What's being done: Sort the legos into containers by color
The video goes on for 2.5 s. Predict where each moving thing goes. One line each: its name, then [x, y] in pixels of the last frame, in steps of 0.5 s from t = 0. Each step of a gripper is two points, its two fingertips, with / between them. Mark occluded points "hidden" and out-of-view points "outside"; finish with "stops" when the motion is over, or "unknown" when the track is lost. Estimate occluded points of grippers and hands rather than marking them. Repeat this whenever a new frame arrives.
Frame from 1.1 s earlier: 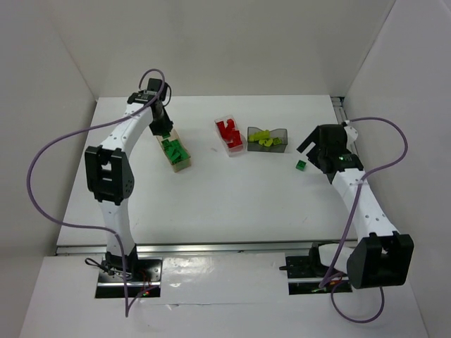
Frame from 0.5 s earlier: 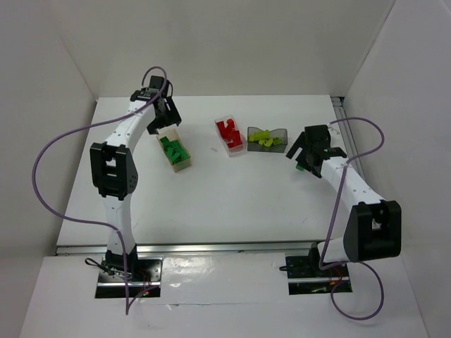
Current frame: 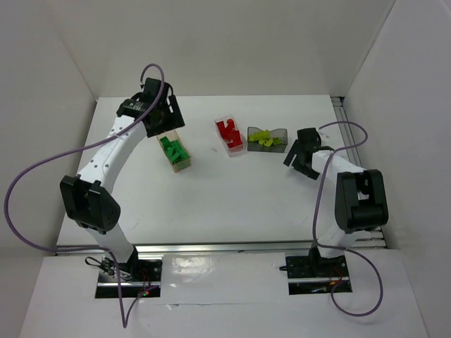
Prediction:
green lego brick: hidden [301, 165] hidden hidden [176, 146] [176, 146]
left gripper: [156, 136]/[183, 126] [158, 141]/[181, 134] [122, 144]/[140, 134] [105, 149]/[121, 137] [107, 151]/[124, 140] [108, 153]/[125, 141]
right gripper: [285, 164]/[302, 173] [294, 163]/[304, 169] [226, 147]/[230, 154] [181, 137]/[185, 143] [172, 148]/[184, 148] [250, 139]/[264, 148]

